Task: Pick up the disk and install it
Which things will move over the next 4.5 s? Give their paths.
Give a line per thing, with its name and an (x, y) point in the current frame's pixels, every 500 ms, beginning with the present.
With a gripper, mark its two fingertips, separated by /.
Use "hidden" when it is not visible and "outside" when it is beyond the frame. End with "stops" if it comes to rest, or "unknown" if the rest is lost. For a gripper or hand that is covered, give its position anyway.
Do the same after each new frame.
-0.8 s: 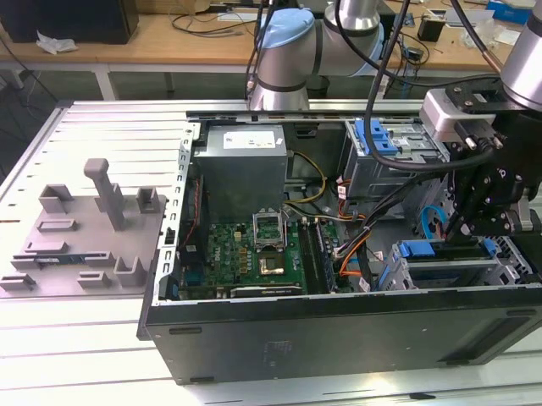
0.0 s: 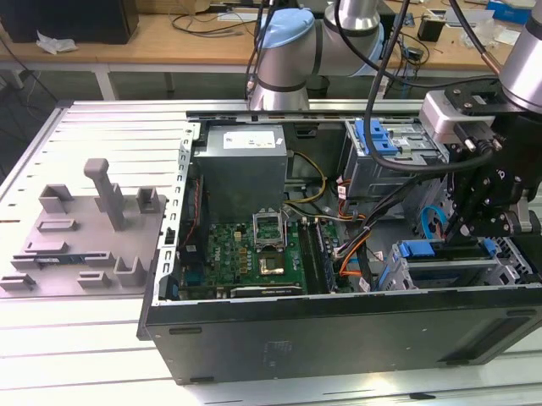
gripper: (450, 235)/(452, 239) (450, 236)/(452, 240) (449, 238)/(451, 242) (448, 239)/(450, 243) (447, 231)/(454, 246) (453, 220)/(462, 237) (457, 211)/(467, 228) (458, 204)/(469, 222) (459, 205)/(468, 221) (463, 212)/(464, 214)

